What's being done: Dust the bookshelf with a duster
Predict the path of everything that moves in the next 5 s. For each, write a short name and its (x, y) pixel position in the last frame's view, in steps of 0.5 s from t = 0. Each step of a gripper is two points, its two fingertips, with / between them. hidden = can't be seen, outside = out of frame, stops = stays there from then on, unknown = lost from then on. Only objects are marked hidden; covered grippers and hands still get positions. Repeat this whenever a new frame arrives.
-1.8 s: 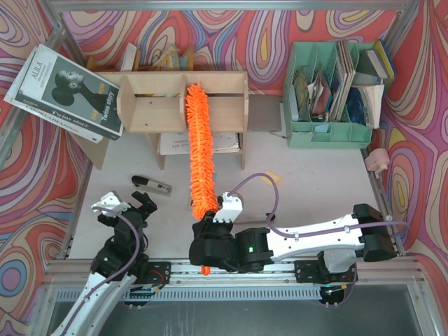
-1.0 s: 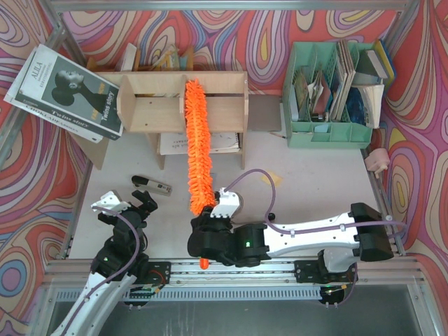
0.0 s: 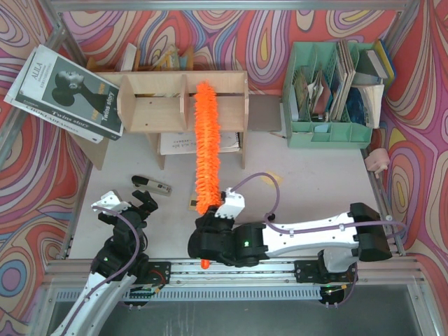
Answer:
orange fluffy duster: (207, 161) (204, 160) (213, 158) (201, 157) (229, 158) (233, 157) (231, 160) (227, 160) (225, 158) (223, 150) (222, 131)
robot's right gripper: (199, 221)/(205, 222) (201, 219)/(208, 220) (205, 217)/(211, 219) (190, 219)/(197, 219) (217, 216)/(224, 218) (219, 217)/(226, 219) (215, 215)/(222, 216) (211, 223)/(218, 224) (213, 211)/(220, 212) (211, 216)/(217, 217) (216, 200)/(224, 199)

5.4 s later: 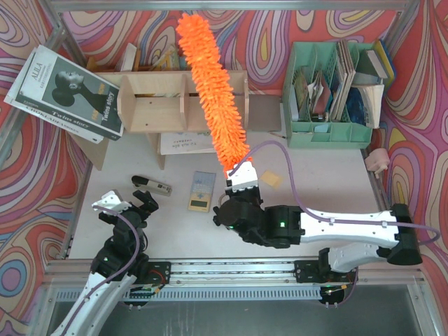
orange fluffy duster: (221, 114) (178, 112) (174, 146) (192, 151) (201, 153) (207, 158) (208, 170) (206, 176) (209, 182) (208, 183) (211, 175)
robot's right gripper: (236, 179)/(244, 177) (218, 164)/(225, 159) (223, 171)/(227, 165) (246, 171)/(249, 166) (255, 176)/(258, 171) (258, 184)/(261, 179) (258, 190)/(261, 184) (259, 195)/(261, 190) (257, 196)/(260, 191) (259, 204)/(261, 199) (259, 195)/(262, 189)

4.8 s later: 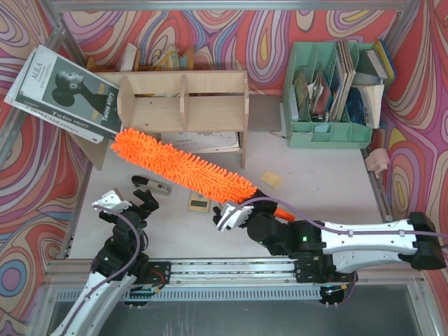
orange fluffy duster: (200, 175) (222, 176) (228, 167) (229, 163) (223, 175) (222, 182) (224, 175) (220, 174) (224, 172) (228, 170) (209, 176)
robot's right gripper: (252, 195)/(256, 190) (271, 199)/(274, 193) (272, 198)/(275, 193) (275, 196)/(279, 191) (270, 199)/(273, 193) (274, 205)/(277, 198) (273, 203)/(276, 197) (263, 202)/(266, 197) (258, 208)/(263, 203) (253, 212)/(259, 209) (223, 225)/(230, 223)

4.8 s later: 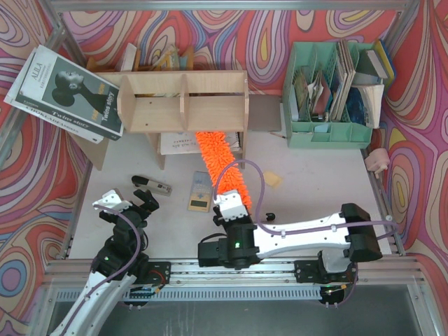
orange fluffy duster: (223, 171) (191, 181) (206, 179) (198, 183) (190, 187) (187, 191) (206, 188) (225, 185) (237, 183) stops
robot's right gripper: (239, 219)/(246, 217) (207, 231)/(214, 228) (214, 229)/(221, 227) (197, 234)/(204, 232) (216, 229)/(223, 228) (195, 234)/(202, 231) (214, 228)/(221, 228) (226, 227)/(233, 227) (234, 228)/(241, 228) (221, 230)/(227, 229) (232, 229)/(239, 230)

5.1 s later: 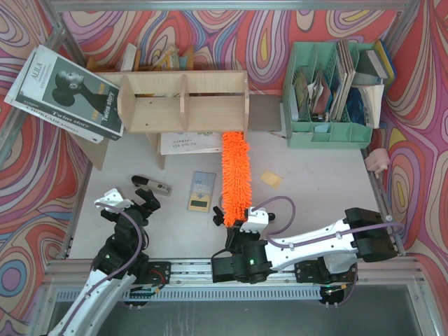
orange fluffy duster: (237, 183) (236, 178) (236, 172) (227, 173) (217, 176) (194, 177) (218, 164) (202, 166) (207, 168) (188, 175) (194, 177)
robot's right gripper: (231, 229)/(238, 230) (230, 222)/(237, 223) (229, 220)/(236, 221) (229, 224)/(236, 224) (222, 220)/(229, 219) (199, 228)/(205, 226) (224, 214)/(231, 213) (214, 216)/(220, 215) (211, 219)/(218, 218) (201, 224)/(207, 222) (205, 223)/(212, 221)

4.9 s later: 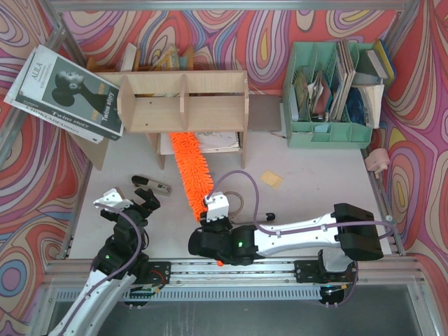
orange fluffy duster: (195, 176) (183, 185) (188, 198) (195, 196) (190, 188) (193, 182) (203, 171) (225, 164) (201, 167) (214, 166) (225, 165)
robot's right gripper: (204, 224)/(210, 222) (197, 231)/(203, 229) (205, 244)/(211, 241) (207, 239)/(214, 236) (205, 236)/(211, 233) (207, 230)/(213, 227) (208, 221)/(215, 220) (229, 216)/(236, 216) (204, 220)/(211, 218) (221, 217)/(227, 216) (221, 217)/(228, 216)

